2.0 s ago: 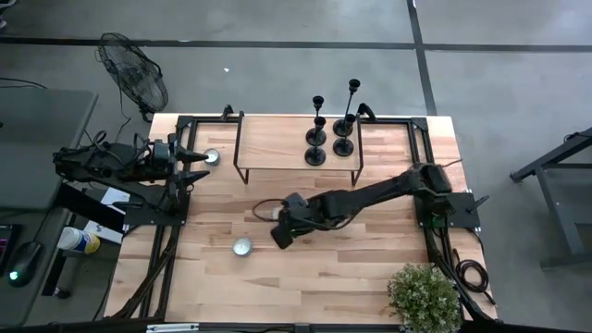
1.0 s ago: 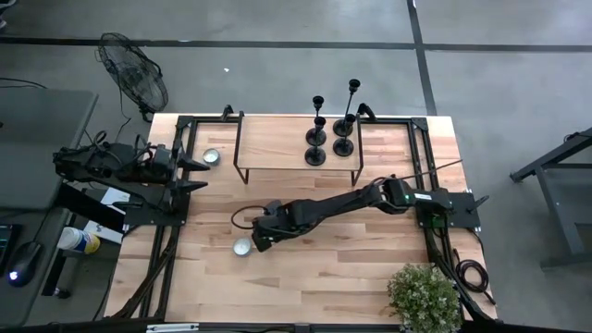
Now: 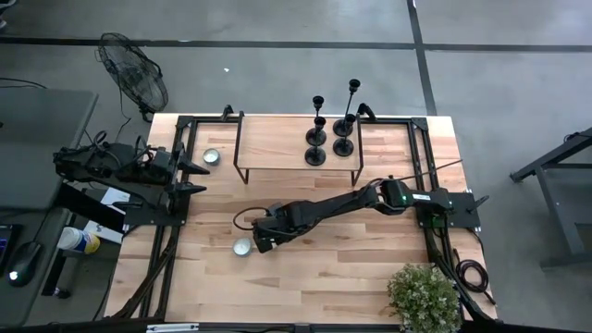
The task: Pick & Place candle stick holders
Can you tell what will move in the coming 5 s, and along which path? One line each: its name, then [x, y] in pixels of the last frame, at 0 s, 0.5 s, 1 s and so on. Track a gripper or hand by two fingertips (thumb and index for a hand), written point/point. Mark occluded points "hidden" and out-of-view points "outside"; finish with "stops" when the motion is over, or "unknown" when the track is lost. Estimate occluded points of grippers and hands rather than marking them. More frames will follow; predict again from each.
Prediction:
robot's left gripper: [211, 173]/[208, 188] [211, 173]/[209, 188] [211, 173]/[209, 188] [211, 173]/[209, 188] [211, 173]/[209, 188] [211, 171]/[209, 186] [211, 171]/[209, 186] [215, 157]/[216, 172] [229, 151]/[234, 164] [234, 147]/[240, 160] [233, 143]/[240, 156]
robot's right gripper: [279, 237]/[279, 237] [279, 235]/[279, 235] [279, 235]/[279, 235] [276, 237]/[281, 234] [275, 240]/[278, 234] [281, 223]/[284, 217] [293, 224]/[293, 218] [346, 198]/[345, 193] [361, 192]/[360, 187] [365, 185]/[365, 181] [369, 185]/[369, 180]

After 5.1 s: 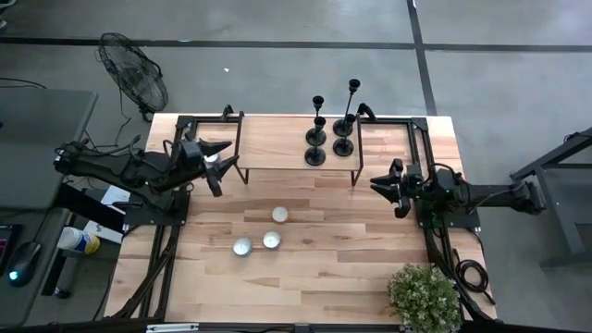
hand on the right: outside outside outside outside outside outside outside [184, 330]/[172, 312] [188, 329]/[176, 311] [194, 327]/[183, 309] [200, 326]/[190, 308]
robot's left gripper: [232, 142]/[239, 154] [228, 136]/[236, 148] [225, 131]/[233, 143] [225, 130]/[234, 140] [264, 138]/[270, 150] [222, 114]/[231, 123] [211, 119]/[221, 125] [206, 136]/[217, 139] [204, 147]/[215, 149] [208, 149]/[219, 150] [212, 153]/[224, 153]

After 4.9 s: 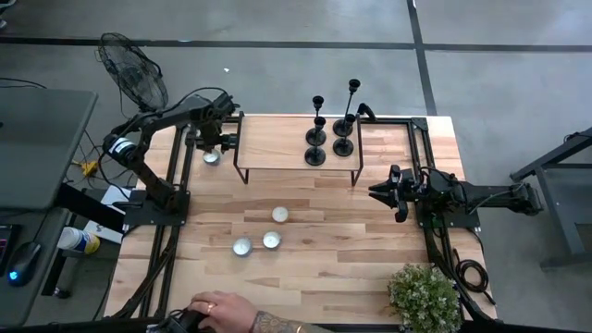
small silver candle cup: [212, 157] [212, 157] [212, 157] [212, 157] [211, 157] [209, 152] [209, 134] [214, 110] [233, 104] [254, 107] [266, 110]
hand on the right: [199, 326]/[188, 308] [206, 327]/[197, 308] [208, 324]/[199, 307] [208, 324]/[199, 307] [207, 324]/[199, 307] [196, 328]/[184, 314] [179, 331]/[160, 323] [168, 331]/[148, 324] [184, 329]/[171, 308] [218, 330]/[211, 310] [236, 331]/[226, 313]
robot's left gripper: [212, 152]/[223, 153] [216, 155]/[227, 156] [217, 157]/[225, 157] [218, 157]/[222, 157] [219, 157]/[219, 157] [218, 154]/[218, 154] [216, 133]/[216, 133] [222, 111]/[222, 111] [239, 101]/[239, 101] [261, 108]/[261, 108] [271, 116]/[271, 116]

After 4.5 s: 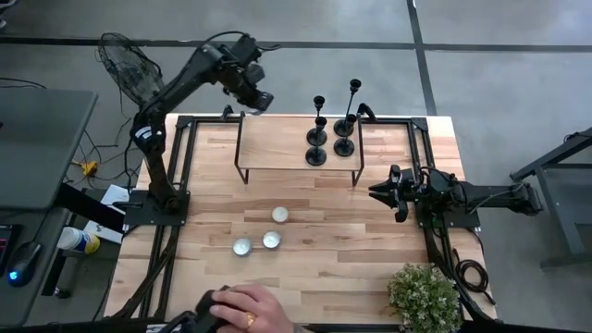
small silver candle cup: [254, 107] [266, 110] [277, 113] [281, 117] [284, 122] stops
hand on the right: [218, 330]/[211, 310] [236, 331]/[226, 313] [254, 331]/[240, 317] [264, 331]/[253, 319] [272, 331]/[264, 322] [273, 331]/[268, 322] [268, 330]/[269, 320] [266, 329]/[268, 319] [264, 329]/[266, 319] [263, 329]/[266, 319] [251, 328]/[253, 316]
hand on the left: outside outside [211, 329]/[205, 315] [224, 328]/[210, 316] [241, 326]/[216, 317] [246, 325]/[216, 319] [244, 322]/[213, 321] [244, 321]/[212, 320] [243, 322]/[210, 321] [243, 319]/[210, 321] [234, 317]/[201, 322]
robot's left gripper: [261, 108]/[261, 108] [271, 116]/[271, 116] [275, 119]/[275, 119] [277, 122]/[277, 122] [279, 127]/[279, 127] [278, 130]/[278, 130] [275, 129]/[275, 129] [277, 128]/[277, 128] [277, 129]/[277, 129] [278, 126]/[277, 130] [274, 119]/[273, 124]

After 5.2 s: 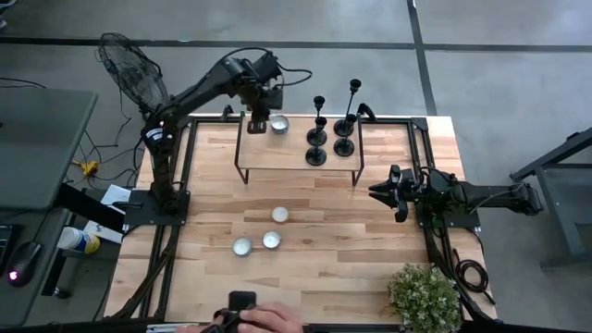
hand on the right: [240, 327]/[240, 314] [233, 329]/[224, 312] [221, 331]/[206, 316] [208, 331]/[195, 326] outside outside outside outside outside outside outside
robot's left gripper: [268, 114]/[268, 119] [246, 114]/[248, 118] [234, 119]/[237, 122] [217, 139]/[221, 142] [214, 170]/[216, 173] [219, 195]/[222, 199] [228, 222]/[232, 225] [237, 231]/[240, 235] stops

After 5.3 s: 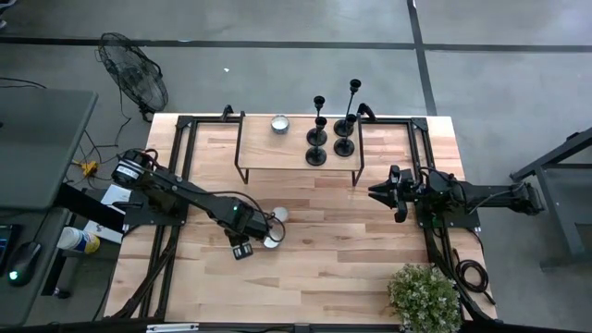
small silver candle cup: [242, 247] [242, 247] [242, 247] [242, 247] [243, 244] [249, 229] [254, 192] [253, 156] [253, 130] [255, 127] [256, 124]
robot's left gripper: [239, 234]/[240, 239] [239, 237]/[239, 239] [239, 238]/[239, 238] [238, 239]/[238, 239] [239, 235]/[239, 235] [244, 220]/[244, 220] [253, 180]/[253, 180] [249, 144]/[249, 144] [250, 120]/[250, 120] [254, 118]/[254, 118] [255, 119]/[255, 119]

